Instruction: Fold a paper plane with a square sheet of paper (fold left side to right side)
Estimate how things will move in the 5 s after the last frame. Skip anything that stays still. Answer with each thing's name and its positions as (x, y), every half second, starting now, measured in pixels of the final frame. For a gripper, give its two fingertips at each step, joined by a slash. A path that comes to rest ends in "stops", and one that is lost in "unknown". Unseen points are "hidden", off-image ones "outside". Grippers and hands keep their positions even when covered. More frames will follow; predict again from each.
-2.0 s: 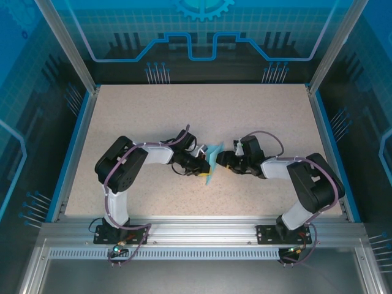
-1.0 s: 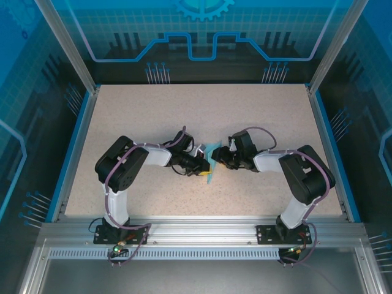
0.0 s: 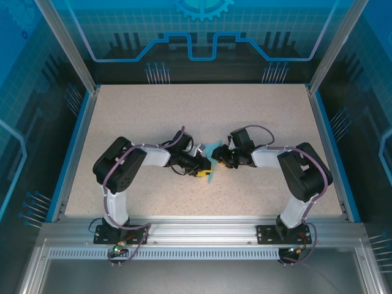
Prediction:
robot's left gripper: (209, 173)/(212, 171) (203, 161)/(208, 158) (204, 163)/(208, 160) (206, 161)/(209, 159) (208, 159)/(208, 159) stops
robot's right gripper: (212, 158)/(218, 161) (212, 158)/(218, 161) (212, 158)/(218, 161) (212, 158)/(218, 161) (212, 157)/(218, 161) (214, 153)/(221, 157) stops

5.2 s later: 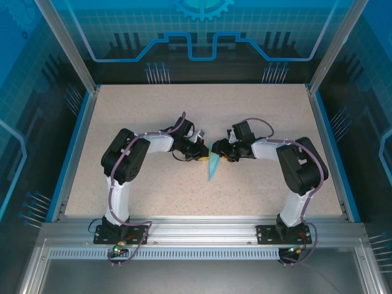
robot's left gripper: (209, 158)/(210, 158) (210, 160)/(210, 160) (209, 160)/(210, 160) (209, 160)/(210, 160) (209, 160)/(210, 160) (209, 160)/(210, 160) (209, 160)/(209, 160) (207, 152)/(210, 151) (216, 166)/(219, 165) (214, 170)/(216, 169) (213, 171)/(216, 170)

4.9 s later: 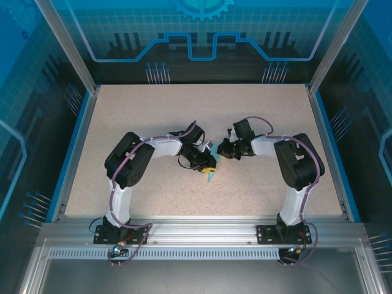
robot's right gripper: (218, 153)/(218, 153) (218, 153)/(218, 153) (218, 152)/(218, 152) (214, 162)/(214, 162) (215, 162)/(215, 162) (218, 157)/(218, 157) (221, 153)/(221, 153) (224, 148)/(224, 148) (229, 141)/(229, 141) (227, 142)/(227, 142) (216, 160)/(216, 160)

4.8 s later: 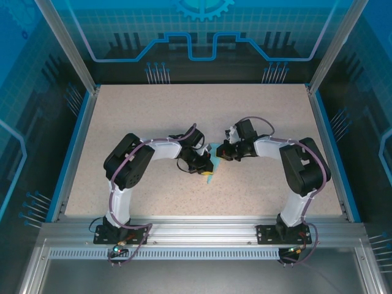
robot's left gripper: (212, 174)/(212, 174) (210, 174)/(211, 174) (213, 175)/(215, 175) (212, 177)/(214, 177) (210, 180)/(212, 180) (210, 181)/(211, 181) (209, 181)/(211, 181) (209, 182)/(210, 181) (206, 184)/(207, 184) (209, 180)/(210, 179) (209, 182)/(210, 182)

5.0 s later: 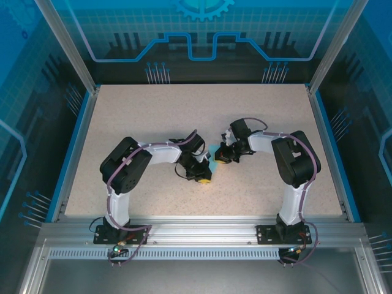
light blue folded paper: (214, 159) (214, 159) (215, 158) (216, 157) (211, 153) (207, 158) (208, 165) (208, 165) (208, 165) (209, 161) (211, 141)
robot's left gripper: (209, 182)/(210, 182) (206, 186)/(207, 186) (195, 167)/(202, 165) (184, 154)/(195, 151) (181, 150)/(194, 147) (173, 145)/(189, 142) (171, 146)/(188, 142) (166, 143)/(185, 139) (166, 145)/(185, 141) stops
robot's right gripper: (215, 161)/(216, 161) (215, 161)/(215, 161) (218, 151)/(225, 152) (211, 160)/(223, 160) (216, 160)/(216, 160) (209, 164)/(209, 164) (217, 170)/(222, 171) (205, 171)/(218, 169) (205, 177)/(216, 174) (207, 177)/(212, 176) (208, 154)/(209, 154)

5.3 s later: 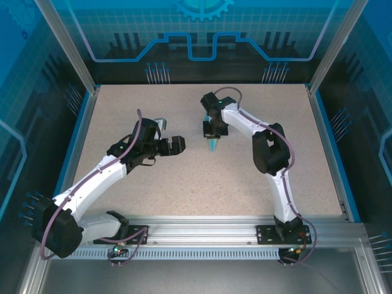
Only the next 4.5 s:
robot's left gripper: (162, 145)/(182, 143) (162, 146)/(182, 144) (162, 145)/(182, 143) (160, 143)/(179, 140) (141, 136)/(161, 130) (122, 137)/(145, 133) (127, 139)/(148, 139) (130, 140)/(150, 140) stops
robot's right gripper: (211, 139)/(212, 139) (211, 137)/(212, 137) (211, 139)/(215, 138) (212, 138)/(220, 137) (238, 137)/(257, 137) (262, 152)/(284, 154) (261, 142)/(282, 142) (254, 138)/(274, 135) stops

